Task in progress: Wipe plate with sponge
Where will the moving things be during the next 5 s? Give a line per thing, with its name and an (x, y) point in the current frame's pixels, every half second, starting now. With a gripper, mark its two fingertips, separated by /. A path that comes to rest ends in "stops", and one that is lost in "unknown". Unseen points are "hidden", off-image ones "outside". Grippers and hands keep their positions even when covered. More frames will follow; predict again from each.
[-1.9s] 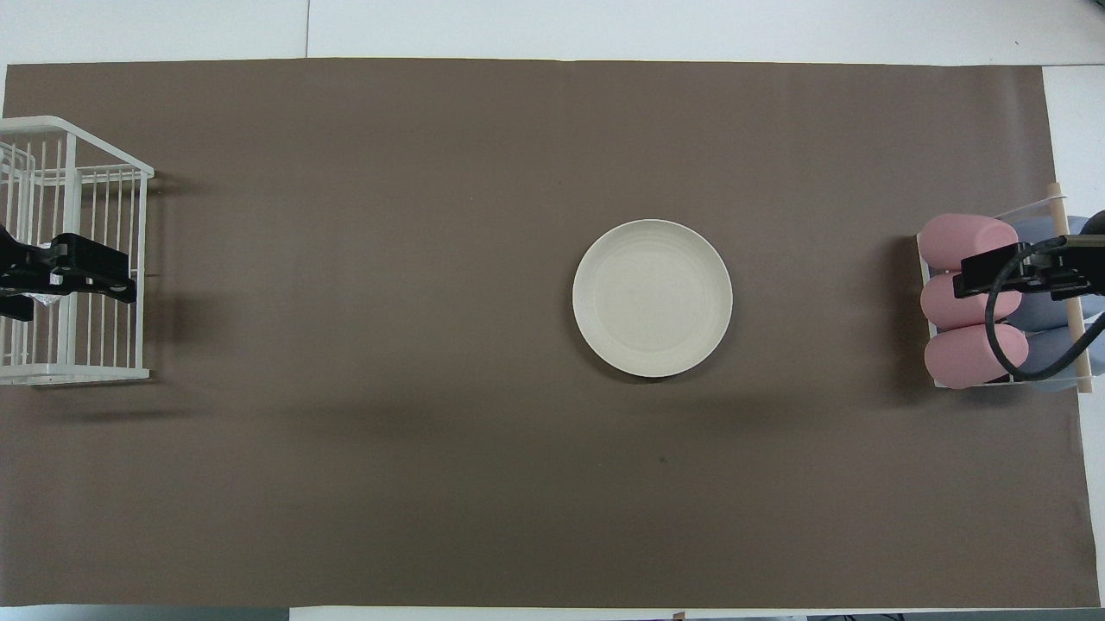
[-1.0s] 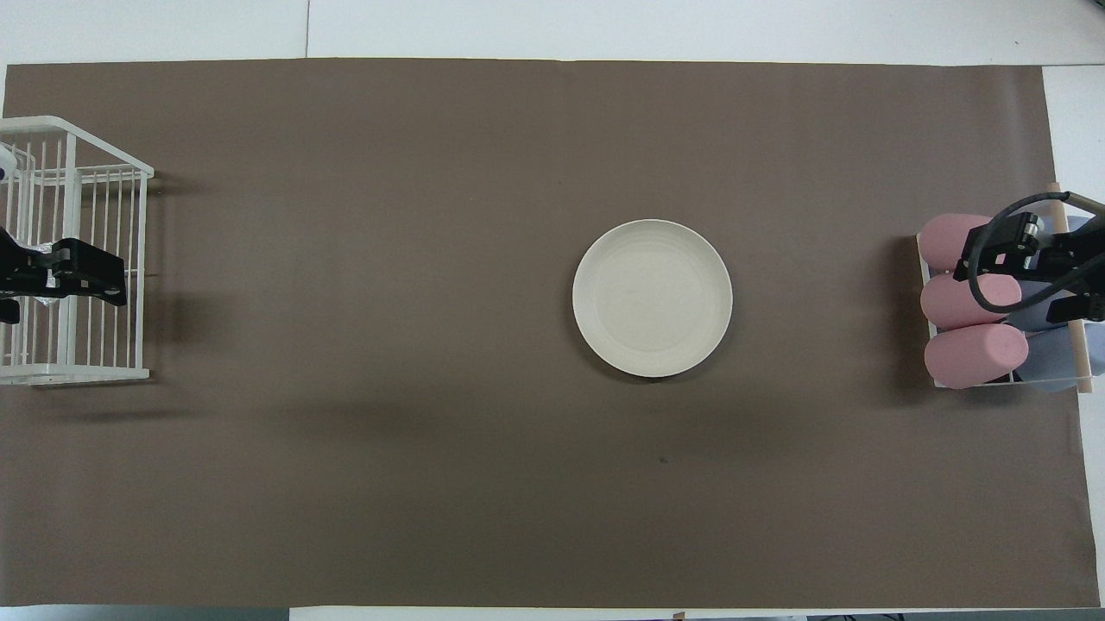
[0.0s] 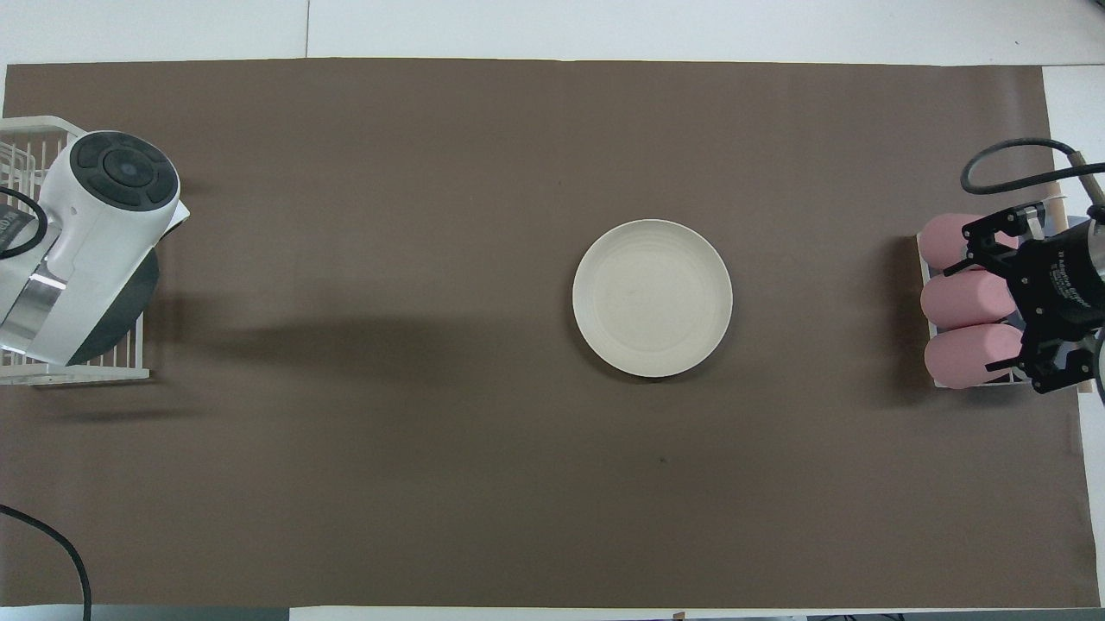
silver mesh sponge: hidden hidden hidden hidden hidden (186, 282) (260, 289) (333, 337) (378, 378) hidden hidden
robot's left gripper: (104, 292)/(7, 285) (92, 281)/outside (57, 280)/(22, 275) (41, 274)/(36, 274) (82, 271)/(77, 272) (168, 268)/(164, 270) (235, 269)/(234, 273) (304, 330)/(303, 332) (365, 374)/(365, 375) (375, 383)/(375, 385) (382, 384)/(382, 385)
robot's right gripper: (995, 360)/(954, 273) (830, 395)/(801, 301) (787, 401)/(759, 306) (743, 399)/(719, 302) (684, 411)/(676, 311) (680, 417)/(678, 319) (616, 408)/(620, 329) (556, 427)/(555, 336) (488, 418)/(485, 328) (477, 422)/(473, 333) (453, 433)/(448, 345)

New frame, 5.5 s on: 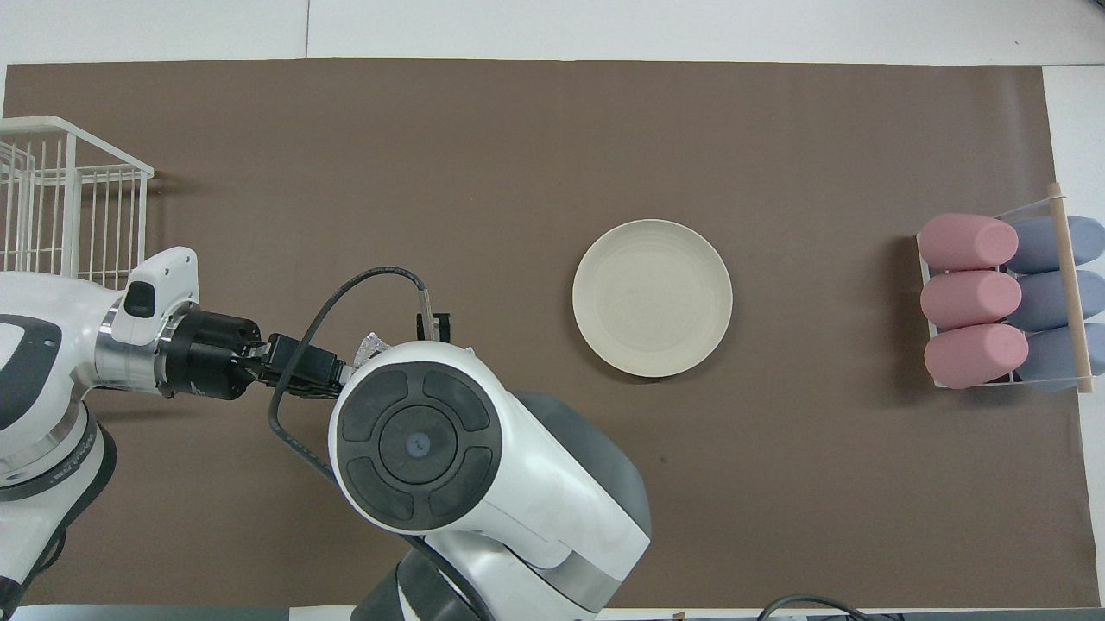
silver mesh sponge: (394, 378) (396, 383) (406, 387) (503, 346) (600, 315) (612, 325) (654, 316) (622, 330) (641, 320) (666, 310) (621, 325)
robot's left gripper: (382, 383)/(382, 384) (383, 384)/(384, 385) (375, 379)/(380, 392) (352, 384)/(350, 402) (284, 373)/(265, 396) (234, 372)/(192, 391) (236, 392)/(175, 397) (231, 391)/(169, 396) (230, 389)/(167, 394) stops
robot's right gripper: (439, 432)/(438, 349) (444, 394)/(443, 378) (448, 392)/(448, 382) (511, 349)/(510, 341) (624, 306)/(623, 299) (624, 319)/(622, 313) (677, 301)/(674, 295) (641, 319)/(638, 313) (645, 314)/(642, 308) (695, 293)/(691, 287) (616, 332)/(613, 327)

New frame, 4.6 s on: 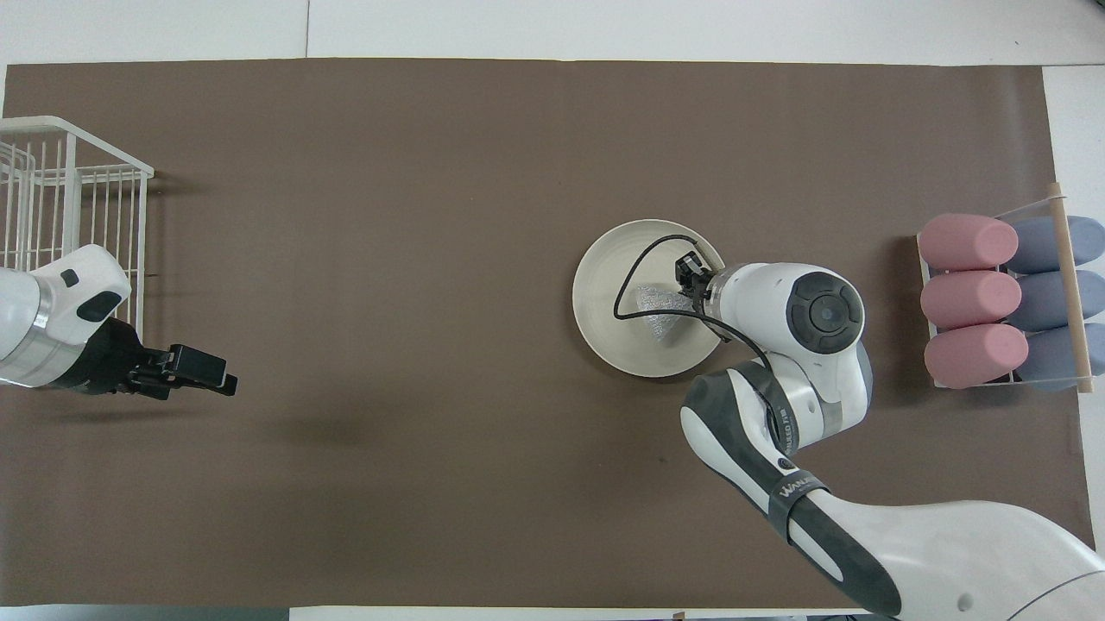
silver mesh sponge: (668, 309) (603, 331) (571, 330) (487, 336) (401, 388) (404, 385) (404, 385) (404, 385) (404, 383) (398, 377) (372, 369)
robot's left gripper: (228, 385)/(166, 391) (228, 378)/(164, 389) (227, 368)/(163, 379) (236, 360)/(172, 371) (302, 343)/(256, 369) (324, 334)/(303, 367) (369, 359)/(351, 384) (381, 368)/(373, 379) (378, 373)/(377, 374) (370, 369)/(369, 370) (330, 348)/(330, 350)
robot's right gripper: (686, 296)/(683, 290) (617, 332)/(614, 326) (609, 310)/(607, 303) (517, 335)/(515, 327) (439, 390)/(438, 381) (441, 387)/(440, 378) (441, 387)/(440, 378) (442, 386)/(441, 377) (442, 386)/(441, 377) (459, 394)/(448, 330) (614, 329)/(568, 257)

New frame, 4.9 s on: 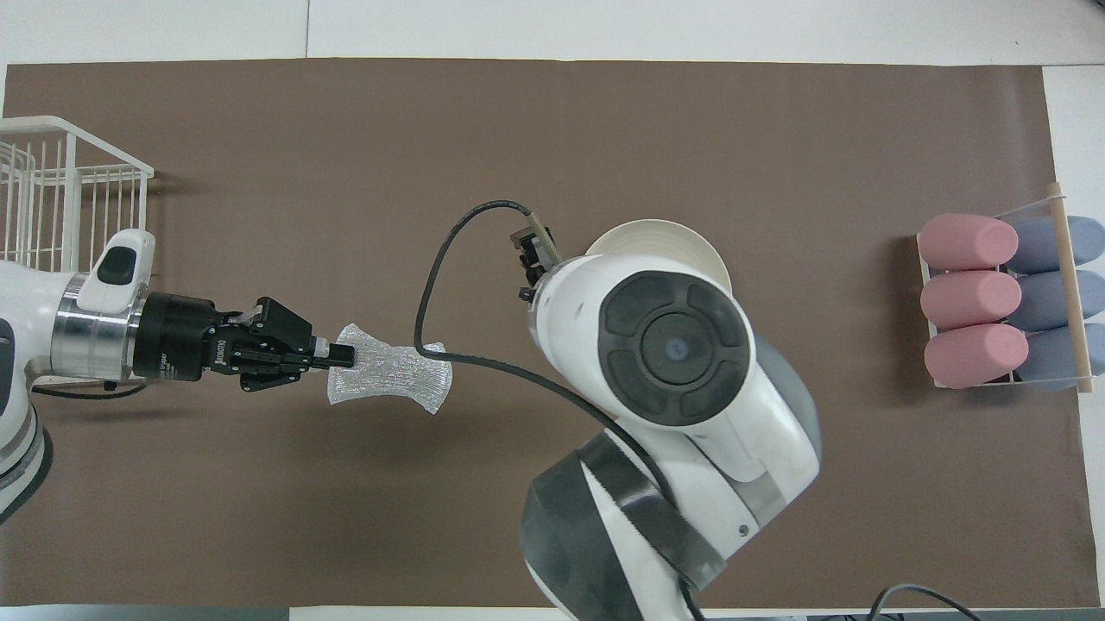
silver mesh sponge: (390, 371) (323, 365) (229, 379) (111, 371) hidden hidden hidden hidden hidden hidden (38, 243)
robot's left gripper: (348, 355)/(347, 357) (289, 346)/(288, 348) (203, 359)/(200, 361) (94, 352)/(90, 352) outside outside (15, 236)/(11, 236) (32, 239)/(28, 238) (57, 241)/(13, 238) (88, 240)/outside (94, 244)/outside
robot's right gripper: (572, 337)/(536, 261) (742, 288)/(670, 240) (921, 304)/(838, 287) (1007, 294)/(926, 300) (1008, 251)/(916, 274) (1017, 267)/(924, 282) (1006, 286)/(910, 283) (1067, 283)/(973, 283) (1078, 277)/(984, 281) stops

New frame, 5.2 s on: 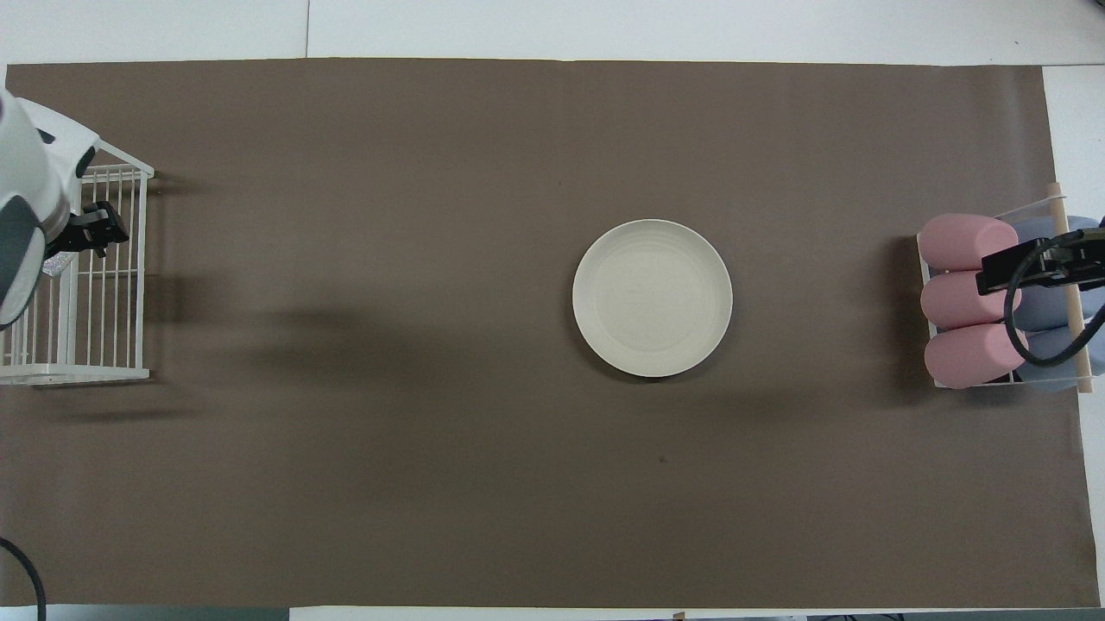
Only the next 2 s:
robot's left gripper: (90, 250)/outside (108, 299)/(13, 336) (145, 315)/(56, 330) (136, 282)/(44, 304) (141, 283)/(48, 299)

